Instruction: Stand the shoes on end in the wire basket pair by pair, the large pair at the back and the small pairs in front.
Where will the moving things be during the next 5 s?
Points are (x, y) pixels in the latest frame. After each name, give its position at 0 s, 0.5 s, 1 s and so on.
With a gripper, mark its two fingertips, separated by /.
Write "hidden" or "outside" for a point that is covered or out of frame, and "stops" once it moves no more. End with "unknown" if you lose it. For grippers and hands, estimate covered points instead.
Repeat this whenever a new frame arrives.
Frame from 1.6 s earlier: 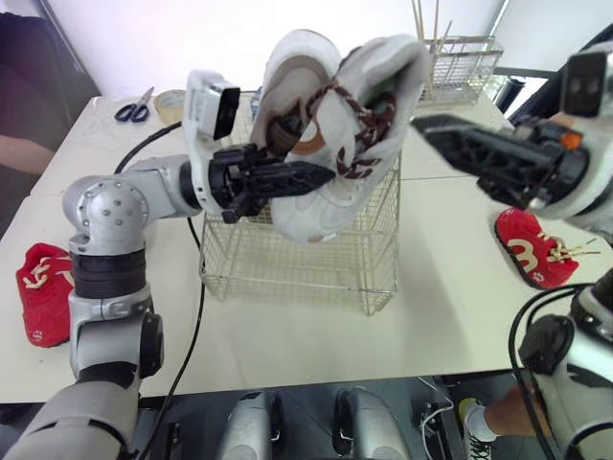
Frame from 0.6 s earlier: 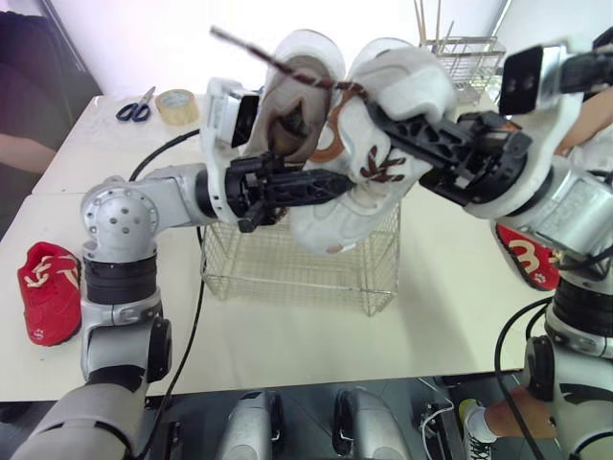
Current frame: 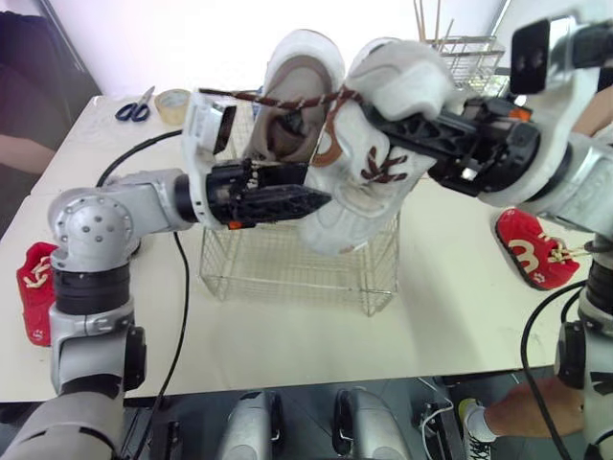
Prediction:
small white sneaker with brown laces: (374, 147) (373, 157) (372, 168) (369, 181) (362, 202) stops
left gripper: (331, 198)/(326, 171) (317, 195)/(311, 168) (303, 191)/(297, 165) (291, 188)/(285, 163) (285, 188)/(280, 163) (278, 189)/(274, 164) (254, 177)/(249, 157) (181, 128)/(166, 125) (120, 156)/(114, 151) (112, 185)/(109, 177) (114, 198)/(111, 191)
right gripper: (361, 106)/(375, 113) (366, 132)/(376, 129) (371, 157)/(378, 145) (371, 184)/(374, 164) (353, 214)/(355, 185) (347, 230)/(355, 178) (377, 213)/(382, 158) (421, 158)/(415, 94) (406, 176)/(403, 111) (410, 219)/(397, 144) (405, 238)/(390, 161)

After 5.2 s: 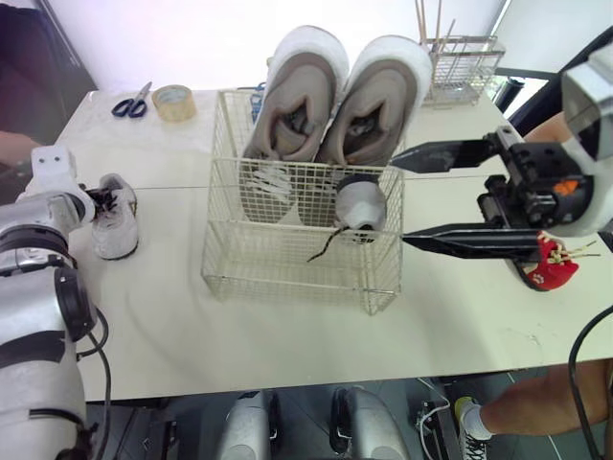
small white sneaker with brown laces: (115, 218) (148, 143) (181, 68) (205, 65) (223, 110) (238, 129) (249, 132) (260, 128) (279, 147) (283, 165) (287, 182)
small red sneaker with cream laces: hidden hidden (43, 294) (46, 293) (51, 291) (52, 290) (55, 288) (61, 284) (62, 284) (68, 286) (73, 288)
left gripper: (113, 200)/(111, 195) (141, 117)/(136, 113) (169, 33)/(161, 32) (190, 24)/(178, 24) (207, 65)/(192, 65) (224, 87)/(208, 86) (237, 92)/(220, 91) (245, 87)/(229, 88) (264, 116)/(246, 114) (273, 150)/(242, 135) (282, 183)/(239, 156)
right gripper: (399, 237)/(388, 162) (398, 230)/(391, 158) (397, 222)/(394, 153) (391, 216)/(389, 150) (381, 211)/(378, 146) (382, 209)/(378, 145) (385, 207)/(380, 143) (386, 205)/(379, 140) (386, 202)/(377, 140) stops

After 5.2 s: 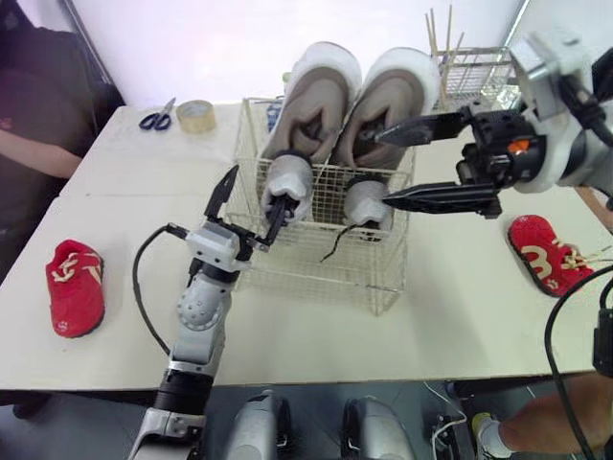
small red sneaker with cream laces: (545, 258) (543, 255) (542, 252) (541, 251) (541, 251) (541, 251) (541, 251) (538, 250) (535, 248) (542, 152) (551, 31)
small red sneaker with cream laces: (76, 288) (67, 291) (59, 293) (57, 293) (57, 293) (57, 293) (57, 293) (57, 293) (57, 293) hidden hidden
left gripper: (285, 196)/(238, 165) (269, 207)/(229, 179) (253, 217)/(220, 193) (251, 213)/(234, 180) (262, 208)/(254, 170) (281, 205)/(276, 165) (296, 202)/(293, 162) (297, 203)/(293, 162) (298, 204)/(292, 163) (294, 180)/(290, 143) (288, 149)/(288, 119)
right gripper: (381, 199)/(374, 139) (379, 201)/(371, 140) (376, 202)/(368, 142) (418, 170)/(425, 119) (468, 179)/(491, 145) (516, 222)/(554, 205) (553, 257)/(599, 254) (546, 260)/(579, 255) (540, 263)/(559, 257) (543, 169)/(566, 160) (550, 51)/(579, 38)

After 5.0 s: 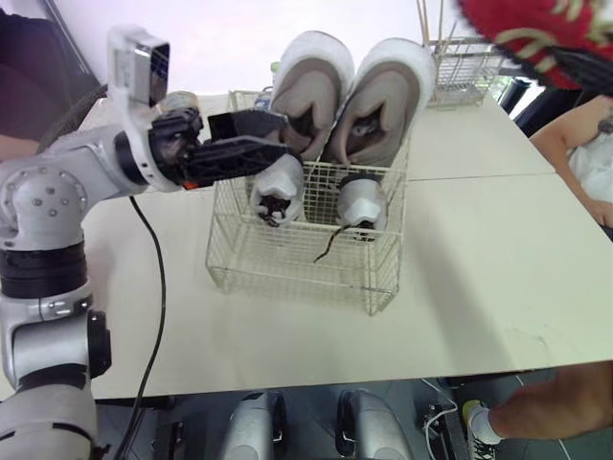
small red sneaker with cream laces: (551, 31) (369, 132) (333, 187) (328, 192) (336, 193) (349, 162) (371, 111) (379, 107) (376, 104) (382, 118) (400, 158)
left gripper: (288, 149)/(288, 119) (250, 138)/(265, 114) (267, 165)/(285, 148) (279, 203)/(277, 180) (288, 219)/(277, 196) (299, 199)/(285, 191) (326, 165)/(312, 161) (334, 165)/(320, 161) (327, 169)/(315, 163) (306, 171)/(296, 162) (264, 170)/(257, 154)
right gripper: (550, 51)/(579, 38) (421, 151)/(428, 117) (393, 179)/(380, 149) (384, 183)/(371, 154) (389, 193)/(369, 118) (480, 94)/(472, 21) (433, 107)/(450, 113) (415, 62)/(410, 107) (403, 62)/(401, 90) (401, 87)/(402, 97) (416, 150)/(419, 139)

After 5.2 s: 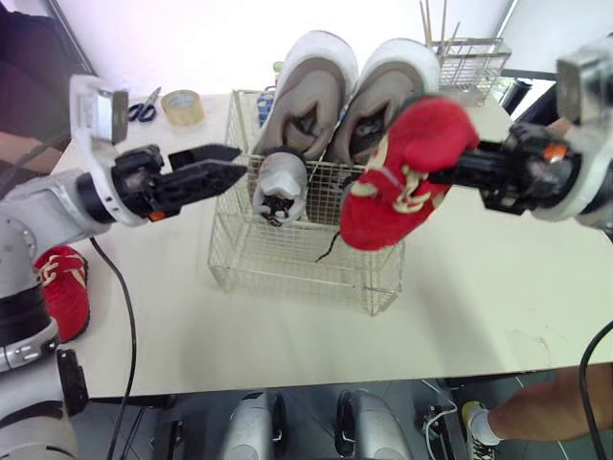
small red sneaker with cream laces: (407, 173) (367, 229) (365, 261) (356, 258) (347, 256) (347, 256) (347, 256) (347, 256) (349, 255) stops
small red sneaker with cream laces: (57, 293) (57, 293) (57, 293) (57, 293) (57, 293) (55, 293) (51, 292) (51, 292) (62, 273) (80, 241) (180, 106)
left gripper: (247, 170)/(241, 150) (262, 168)/(256, 149) (268, 171)/(261, 150) (246, 164)/(235, 148) (223, 158)/(209, 146) (110, 167)/(99, 162) (14, 229)/(9, 222) (43, 247)/(35, 250) (64, 239)/(56, 249) (73, 218)/(67, 229) (161, 61)/(156, 73)
right gripper: (421, 175)/(426, 156) (380, 233)/(385, 209) (367, 284)/(369, 235) (391, 246)/(385, 184) (415, 208)/(400, 132) (373, 239)/(353, 169) (349, 242)/(328, 175) (354, 240)/(335, 171) (371, 254)/(354, 184) (387, 279)/(371, 208) (406, 252)/(401, 193)

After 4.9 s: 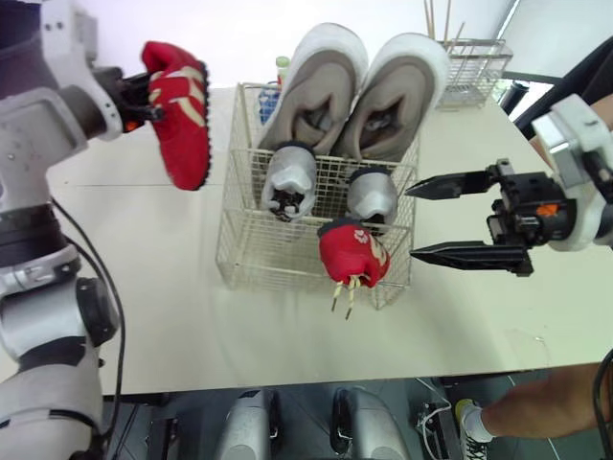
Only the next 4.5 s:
small red sneaker with cream laces: (180, 114) (182, 75) (209, 132) (240, 162) (253, 190) (258, 211) (264, 225) (269, 239) stops
left gripper: (164, 76)/(159, 88) (150, 0)/(145, 11) (185, 88)/(171, 83) (220, 124)/(205, 119) (233, 167)/(216, 154) (243, 204)/(218, 187) (256, 230)/(216, 211) (269, 256)/(215, 235) (242, 261)/(192, 231) (216, 265)/(169, 227)
right gripper: (409, 253)/(404, 193) (393, 249)/(386, 194) (386, 239)/(380, 185) (386, 238)/(380, 184) (386, 237)/(381, 184) (388, 237)/(384, 183) (391, 236)/(387, 182) (395, 235)/(390, 181) (413, 248)/(412, 198) (432, 261)/(435, 215)

